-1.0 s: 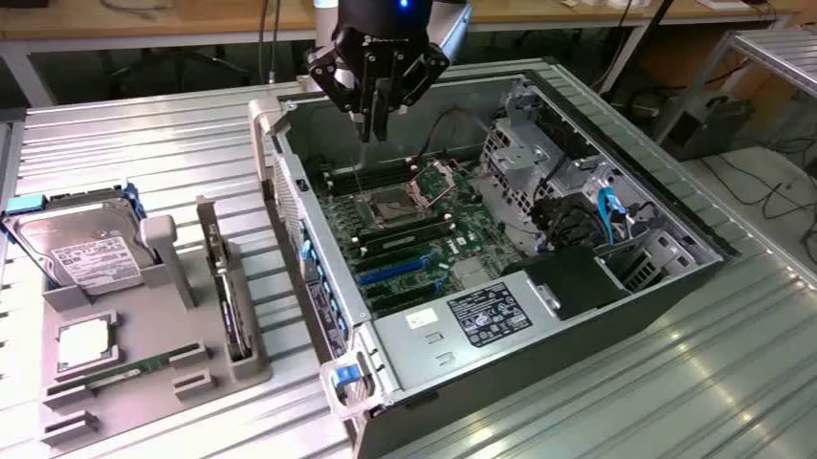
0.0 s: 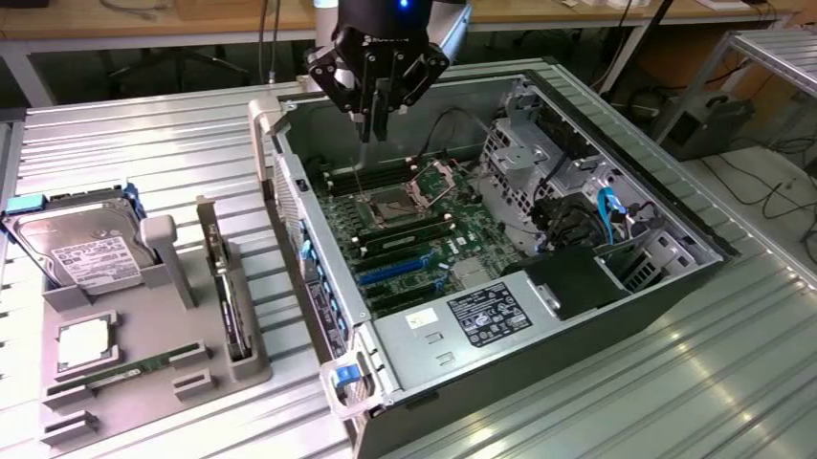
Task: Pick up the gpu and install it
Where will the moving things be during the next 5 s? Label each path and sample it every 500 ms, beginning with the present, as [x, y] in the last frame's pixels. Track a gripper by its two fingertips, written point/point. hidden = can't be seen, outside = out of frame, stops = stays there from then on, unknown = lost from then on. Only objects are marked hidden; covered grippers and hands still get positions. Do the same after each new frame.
gripper: [378, 136]/[366, 137] [379, 136]/[366, 138] [380, 143]/[367, 145] [371, 151]/[367, 152] [359, 161]/[358, 161] [346, 171]/[346, 172] [334, 182]/[333, 182] [317, 191]/[316, 191] [286, 205]/[285, 205] [252, 220]/[251, 220] [220, 234]/[219, 234]

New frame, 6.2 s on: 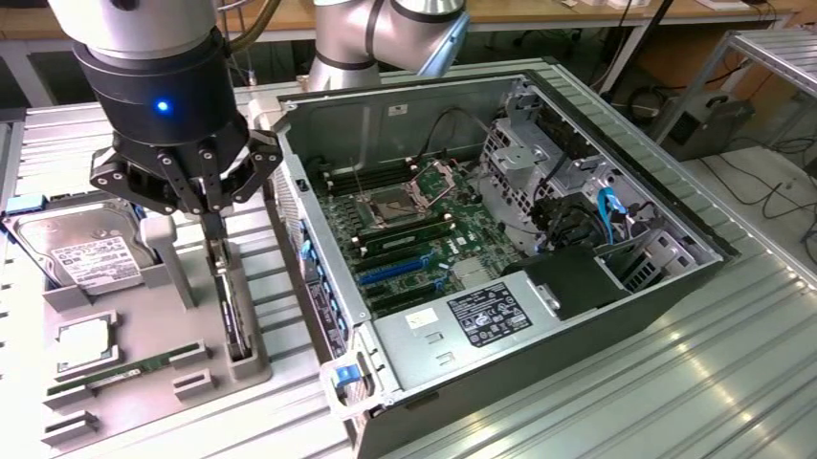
gripper: [220, 234]/[219, 234] [232, 232]/[207, 237] [238, 233]/[200, 241] [233, 241]/[195, 249] [231, 249]/[194, 257] [232, 256]/[195, 263] [233, 262]/[197, 269] [235, 269]/[200, 276] [237, 274]/[202, 282] [238, 279]/[204, 287] [240, 286]/[207, 293]

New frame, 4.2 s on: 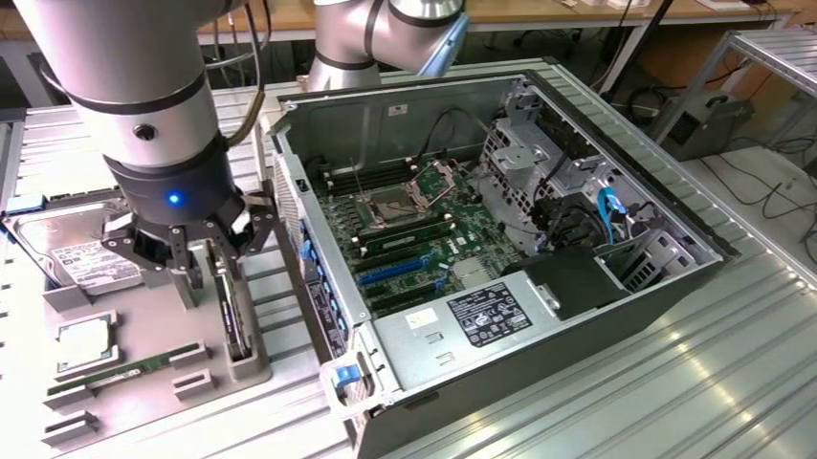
gripper: [237, 276]/[203, 284] [239, 282]/[205, 289] [240, 288]/[208, 295] [242, 292]/[209, 299] stops

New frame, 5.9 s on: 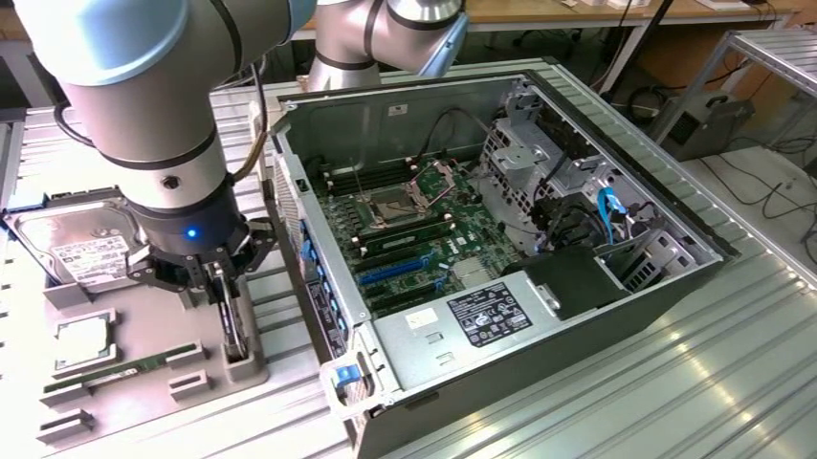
graphics card: [222, 287] [223, 287] [223, 286] [223, 284] [222, 279] [220, 271] [219, 260] [222, 242] [229, 223] [246, 204] [278, 182]
gripper: [233, 294]/[218, 299] [233, 294]/[218, 299] [233, 294]/[218, 299] [232, 290]/[217, 295] [231, 284]/[215, 289] [229, 276]/[213, 281] [227, 258]/[209, 263] [228, 242]/[210, 247] [237, 222]/[218, 227] [249, 204]/[229, 209] [266, 183]/[246, 187]

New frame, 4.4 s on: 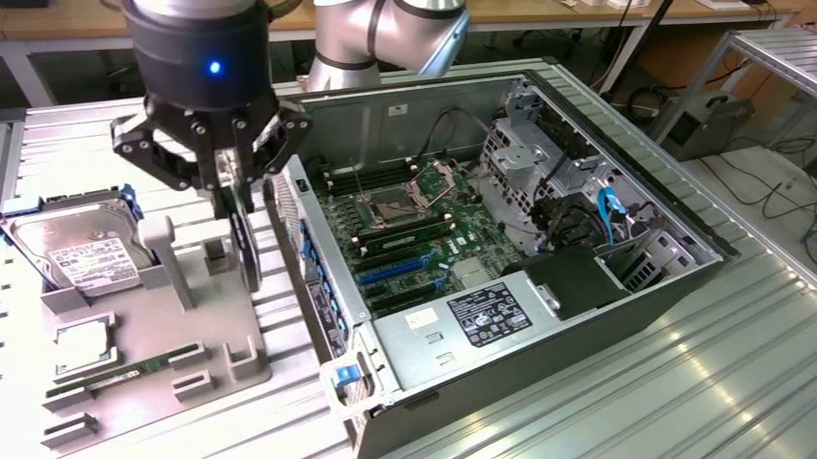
graphics card: [240, 208] [272, 186] [305, 170] [336, 163] [362, 158] [384, 156] [411, 155] [434, 156] [456, 158] stops
gripper: [246, 208]/[226, 213] [261, 188]/[241, 192] [302, 154]/[281, 157] [337, 144]/[317, 147] [364, 139]/[346, 142] [388, 138]/[371, 141] [414, 140]/[398, 143] [443, 144]/[428, 147] [466, 149]/[453, 152] stops

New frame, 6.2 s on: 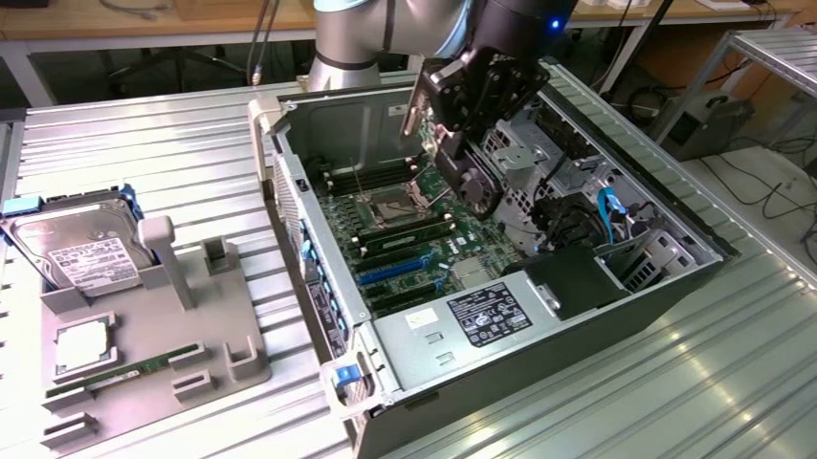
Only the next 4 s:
gripper: [467, 150]/[454, 153] [466, 151]/[455, 155] [466, 152]/[456, 157] [466, 153]/[457, 158] [466, 153]/[458, 160] [466, 154]/[459, 162] [465, 156]/[460, 164] stops

